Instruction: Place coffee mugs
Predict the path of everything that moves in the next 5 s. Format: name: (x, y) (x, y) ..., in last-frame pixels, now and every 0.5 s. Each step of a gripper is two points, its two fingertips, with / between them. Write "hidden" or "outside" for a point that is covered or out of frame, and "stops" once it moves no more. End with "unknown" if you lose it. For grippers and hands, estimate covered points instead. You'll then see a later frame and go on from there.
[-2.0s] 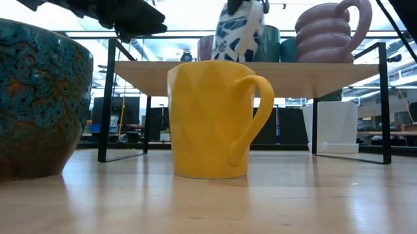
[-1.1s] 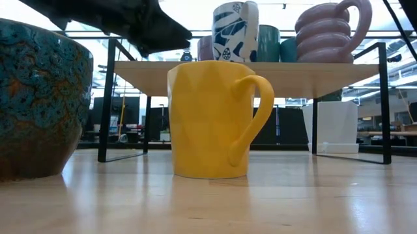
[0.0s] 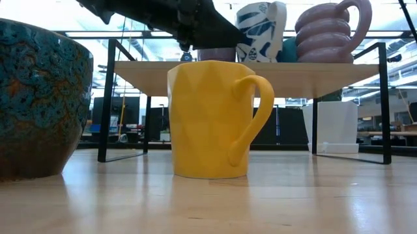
blue and white patterned mug: (261, 34) (267, 34) (271, 34) stops
robot's left gripper: (236, 42)/(241, 36) (242, 37)/(247, 32) (244, 28)/(250, 22) (243, 32)/(249, 28) (243, 31)/(249, 27) (235, 27)/(239, 22) (165, 10)/outside outside outside outside outside
robot's right gripper: outside outside outside outside outside outside outside outside outside (219, 16)/(216, 24) (227, 51)/(216, 62)

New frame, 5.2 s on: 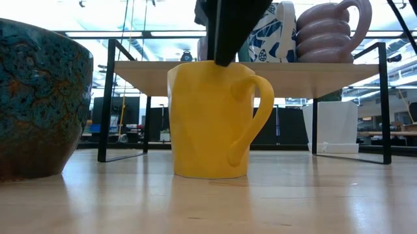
yellow faceted mug: (217, 119) (217, 116) (211, 63) (210, 30) (214, 30) (218, 29) (216, 31) (219, 36) (220, 36) (220, 36) (223, 36)
robot's left gripper: outside outside outside outside outside outside outside outside (168, 15)/(165, 8) (190, 36)/(189, 35) (200, 42)/(200, 41)
robot's right gripper: (222, 65)/(214, 73) (222, 84)/(222, 85) (216, 19)/(216, 19) outside outside (220, 9)/(220, 9) (216, 8)/(216, 10) (215, 18)/(215, 21) (219, 22)/(220, 27) outside/(218, 6) outside

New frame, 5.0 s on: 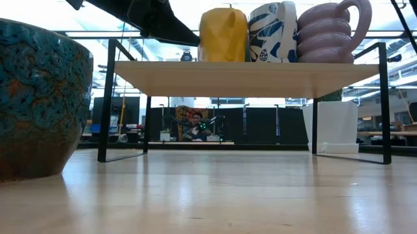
robot's left gripper: (200, 42)/(200, 41) (165, 22)/(156, 17) outside outside outside outside outside outside outside outside outside

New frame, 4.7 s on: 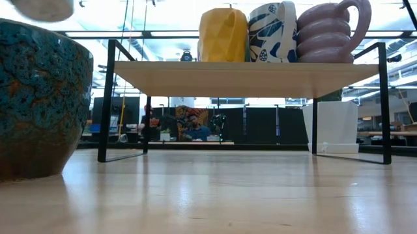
light green mug: (39, 5) hidden (147, 5) (161, 26) (167, 42) (165, 47) (168, 49) stops
robot's left gripper: outside outside outside (146, 28)/(145, 28) (150, 49)/(150, 49) (147, 57)/(147, 57) (153, 57)/(149, 57) (161, 55)/(150, 55) (162, 40)/(150, 41) outside outside

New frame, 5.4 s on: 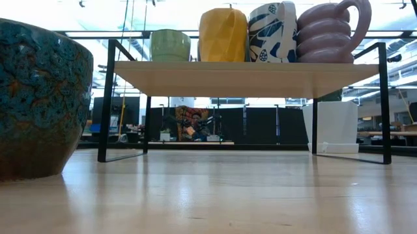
teal and brown glazed mug: (39, 99) (39, 99) (39, 99) (35, 91) (41, 77) (83, 34) (135, 6) (153, 15) (149, 25) stops
robot's left gripper: outside outside outside outside outside outside outside outside (128, 14)/(124, 13) (130, 18)/(127, 17) (131, 19)/(127, 18)

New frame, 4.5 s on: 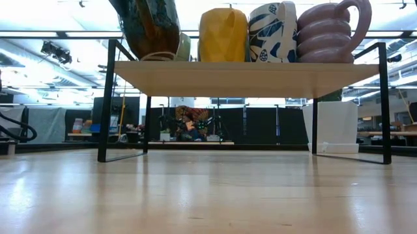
teal and brown glazed mug: (149, 26) (149, 26) (153, 27) (156, 28) (157, 28) (159, 28) (162, 29) stops
robot's left gripper: (130, 18)/(127, 17) (131, 19)/(127, 18) (133, 21)/(129, 20) (136, 33)/(132, 32) (138, 32)/(131, 30) (148, 34)/(135, 31) (155, 10)/(143, 7) outside outside outside (107, 2)/outside

